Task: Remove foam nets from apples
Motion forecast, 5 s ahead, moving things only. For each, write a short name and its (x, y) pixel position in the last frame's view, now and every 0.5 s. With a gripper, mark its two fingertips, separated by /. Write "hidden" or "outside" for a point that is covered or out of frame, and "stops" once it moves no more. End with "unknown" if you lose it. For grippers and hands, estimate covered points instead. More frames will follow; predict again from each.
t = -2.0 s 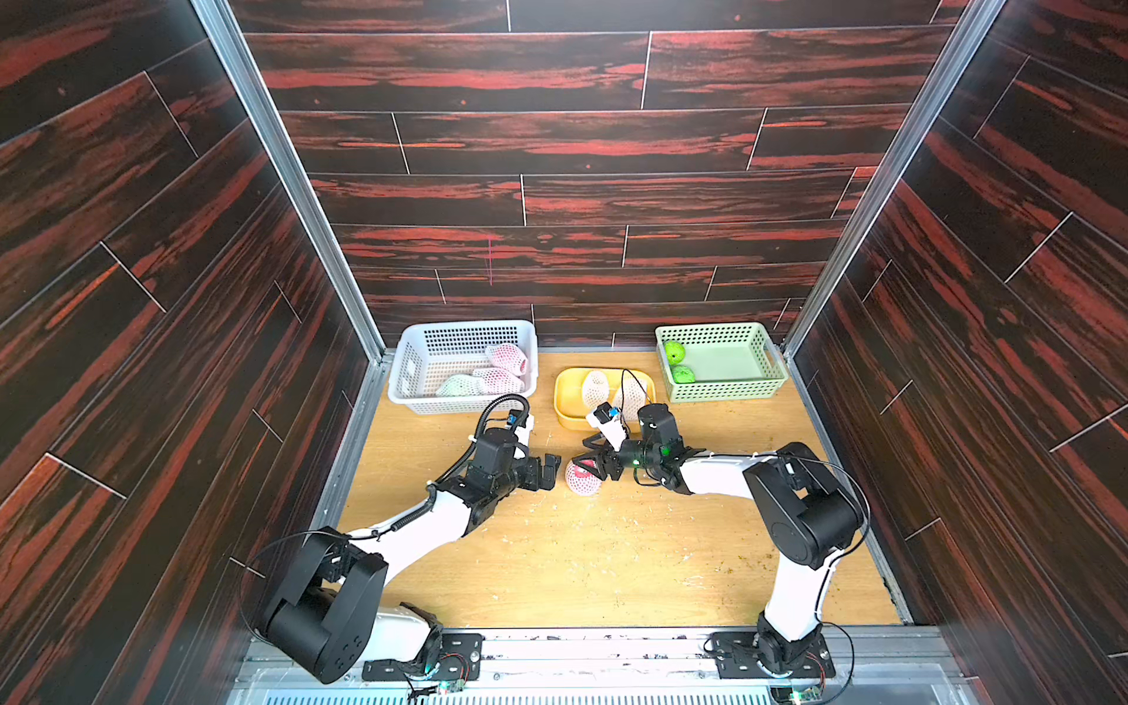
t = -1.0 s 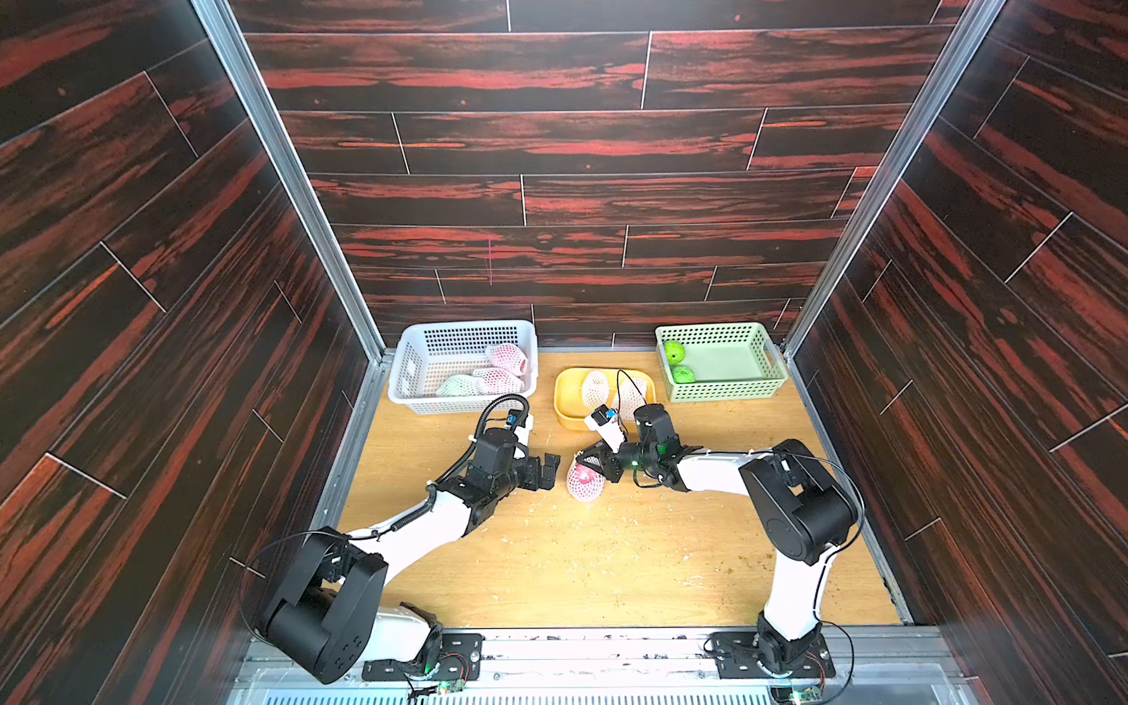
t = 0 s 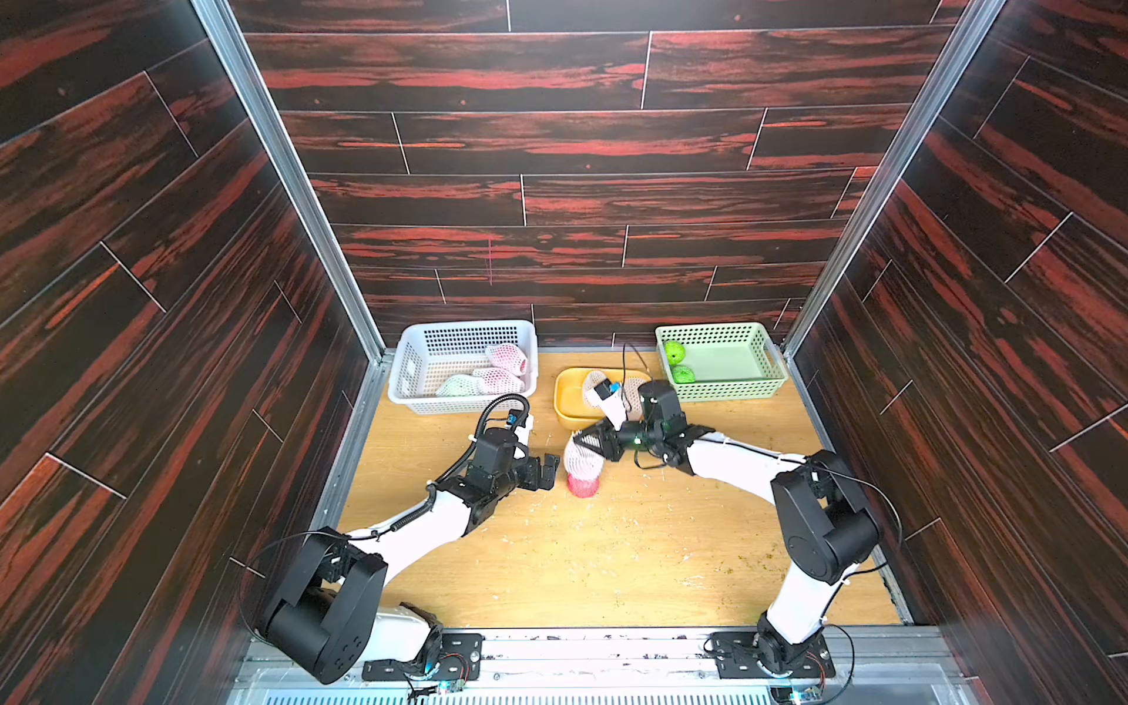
white foam net: (583, 458) (583, 390) (586, 385) (594, 382) (600, 383) stops
robot's left gripper: (519, 452)/(558, 459) (506, 438)/(548, 445) (502, 442)/(545, 448) (505, 445)/(547, 452) (510, 443)/(551, 450) (511, 444)/(552, 451) (512, 444)/(552, 452) (512, 445)/(553, 453) (516, 444)/(557, 453) (507, 481)/(546, 488) (505, 490)/(544, 496)
robot's right gripper: (575, 439)/(578, 435) (580, 356)/(584, 354) (577, 366)/(581, 366) (603, 364)/(608, 365) (611, 388)/(615, 389) (608, 368)/(613, 368) (607, 382)/(616, 384) (620, 373)/(638, 371) (620, 404)/(640, 398) (572, 488)/(593, 467) (576, 480)/(601, 461)

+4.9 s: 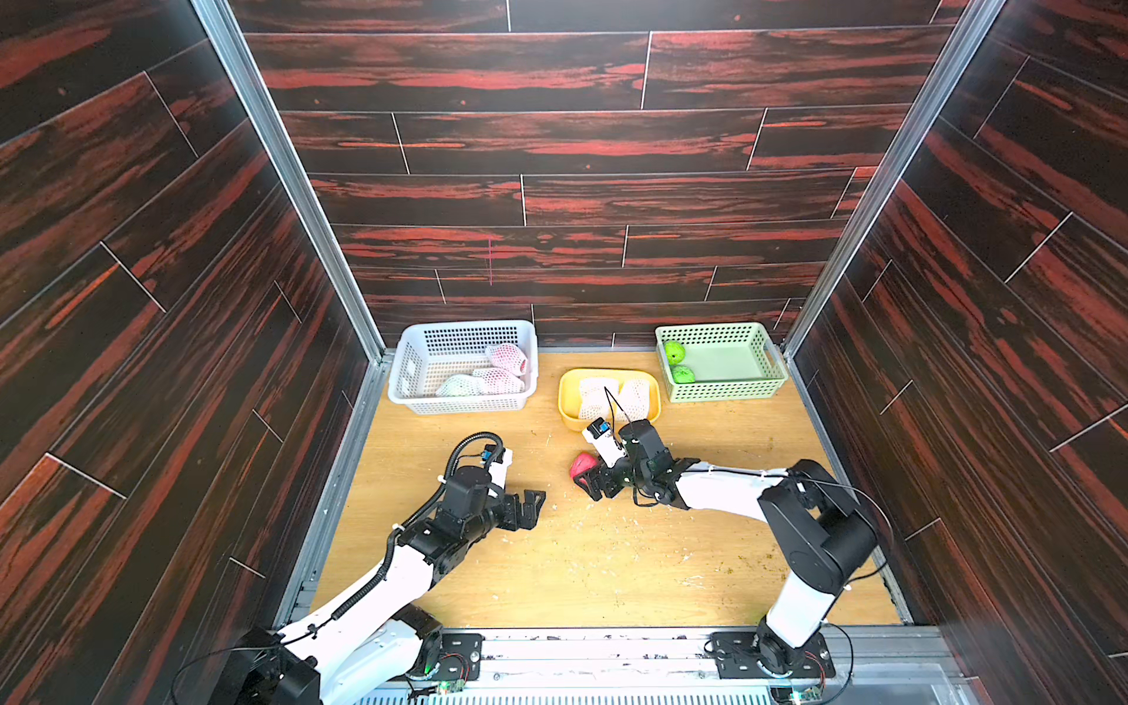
red apple: (585, 467) (584, 461) (581, 463) (597, 428) (675, 347) (704, 341) (702, 349) (705, 368) stops
robot's left gripper: (505, 489)/(544, 496) (507, 491)/(546, 497) (508, 490)/(547, 496) (527, 470)/(563, 481) (602, 400)/(635, 421) (601, 404)/(637, 422) (588, 406)/(625, 423) (550, 386)/(590, 397) (473, 352)/(517, 348) (437, 380)/(477, 372) (437, 382)/(476, 376)
robot's right gripper: (575, 480)/(599, 460) (572, 468)/(599, 451) (567, 473)/(590, 457) (579, 448)/(593, 439) (675, 340)/(694, 340) (693, 336)/(712, 339) (687, 340)/(709, 345) (684, 336)/(711, 343) (689, 280)/(718, 281) (599, 426)/(620, 404) (594, 447)/(611, 426)

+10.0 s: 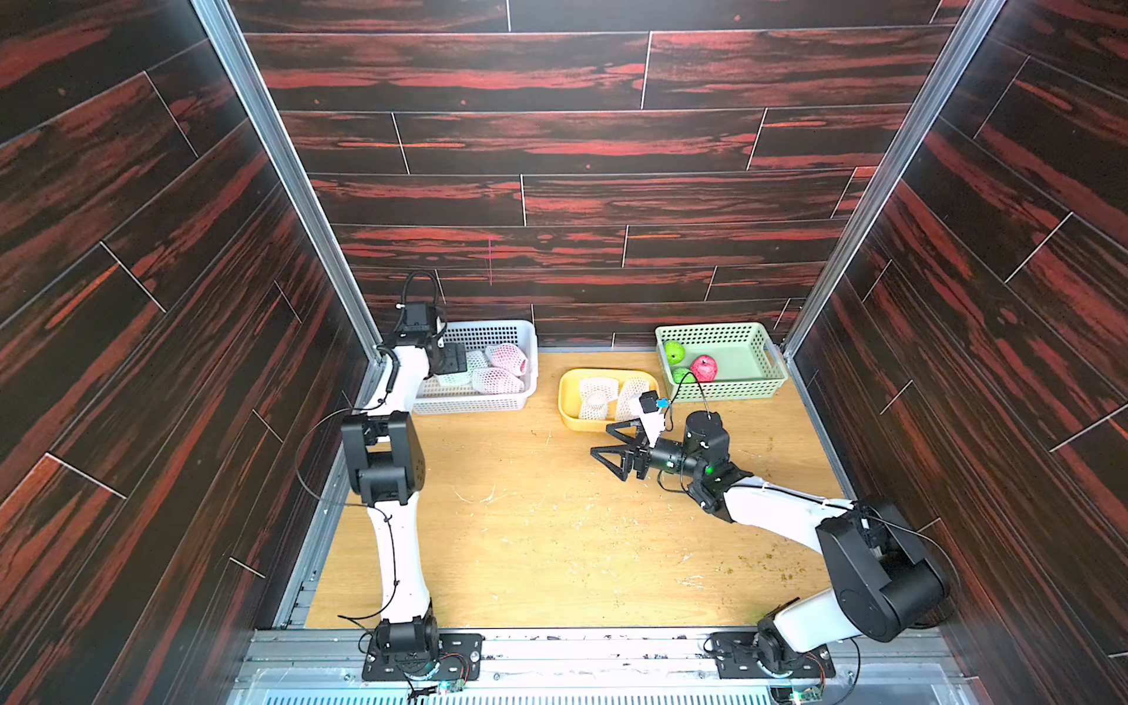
green apple: (453, 374) (453, 372) (453, 372) (453, 372) (453, 372) (461, 376) (499, 399) (537, 422) (574, 475) (573, 486) (567, 485)
white foam net: (460, 370) (460, 370) (460, 370) (460, 370) (460, 370) (469, 373) (507, 397) (544, 420) (579, 475) (575, 487) (570, 486)
robot's left gripper: (425, 366)/(461, 362) (431, 353)/(467, 352) (444, 357)/(478, 363) (446, 366)/(478, 374) (452, 370)/(473, 375) (450, 370)/(471, 375) (443, 347)/(466, 350) (518, 397)/(542, 404) (560, 474)/(582, 487) (556, 481)/(585, 498) (544, 467)/(579, 478)
robot's right gripper: (591, 451)/(606, 429) (591, 451)/(606, 429) (591, 452)/(606, 430) (591, 451)/(605, 429) (591, 452)/(605, 430) (591, 452)/(605, 430) (591, 452)/(606, 431) (612, 432)/(629, 414) (621, 449)/(641, 433) stops

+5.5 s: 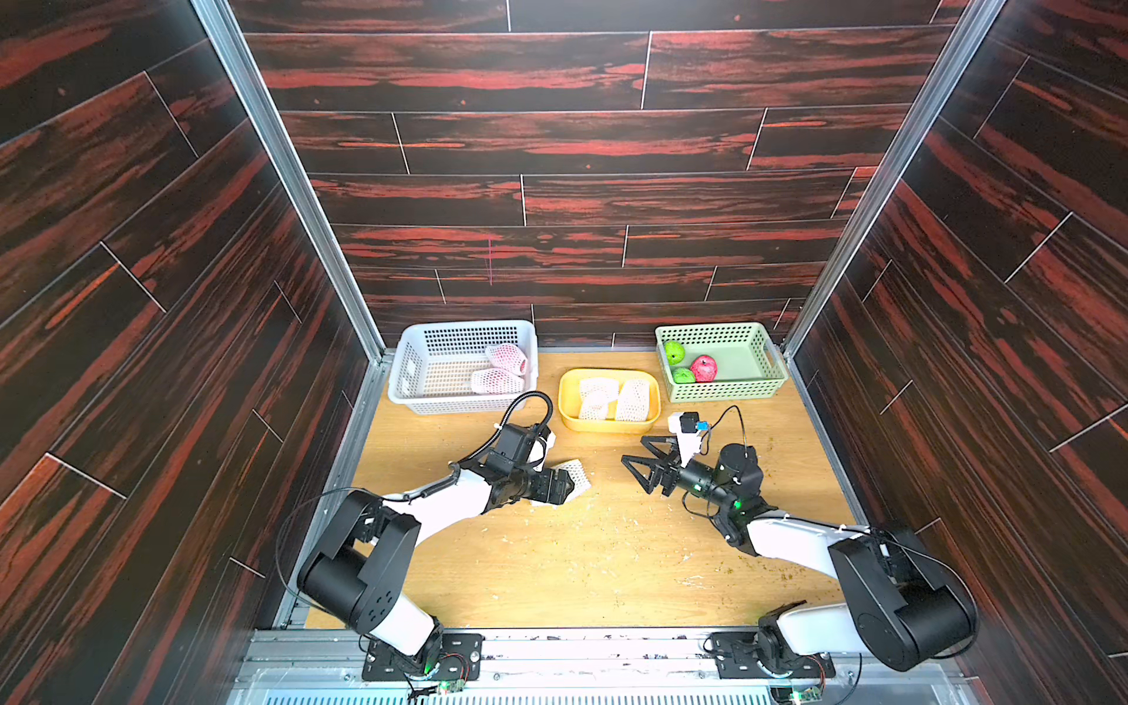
robot's left gripper: (540, 480)/(573, 487) (527, 471)/(563, 476) (529, 487)/(555, 489) (540, 483)/(549, 484) (540, 458)/(543, 458) (553, 481)/(555, 483) (566, 461)/(571, 465) (577, 462)/(588, 470) (552, 426)/(588, 443) (544, 460)/(585, 476) (567, 457)/(582, 463)

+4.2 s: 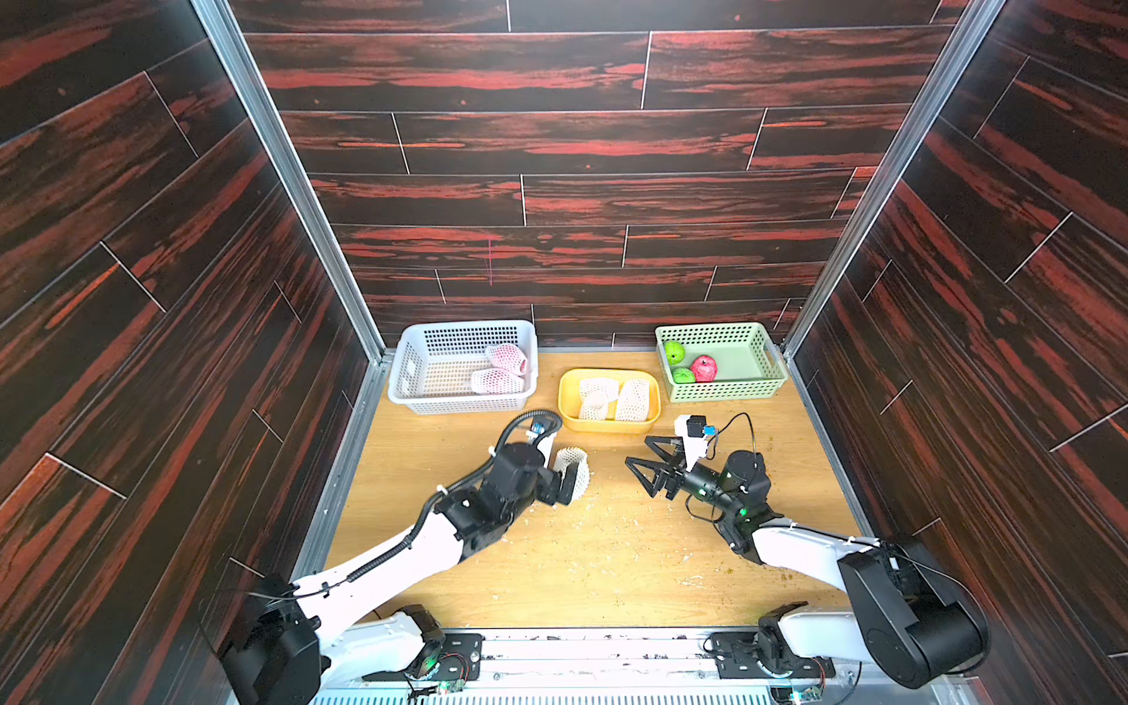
green apple: (569, 479) (573, 475) (577, 471) (581, 469) (585, 470) (588, 470) (590, 473) (596, 477) stops
white foam net: (569, 474) (574, 468) (579, 462) (583, 459) (586, 459) (590, 460) (588, 400) hidden hidden hidden hidden
robot's left gripper: (532, 449)/(576, 466) (551, 457)/(591, 472) (577, 456)/(579, 457) (585, 444)/(588, 445) (594, 445)/(596, 446) (590, 444)/(593, 445) (585, 407)/(588, 408) (592, 339)/(595, 340) (609, 370)/(612, 372) (629, 383)/(632, 384) (622, 383)/(634, 390)
robot's right gripper: (626, 460)/(645, 440) (625, 461)/(642, 441) (625, 461)/(642, 441) (625, 461)/(643, 441) (625, 461)/(644, 441) (625, 461)/(644, 441) (632, 461)/(652, 442) (649, 456)/(675, 439) stops

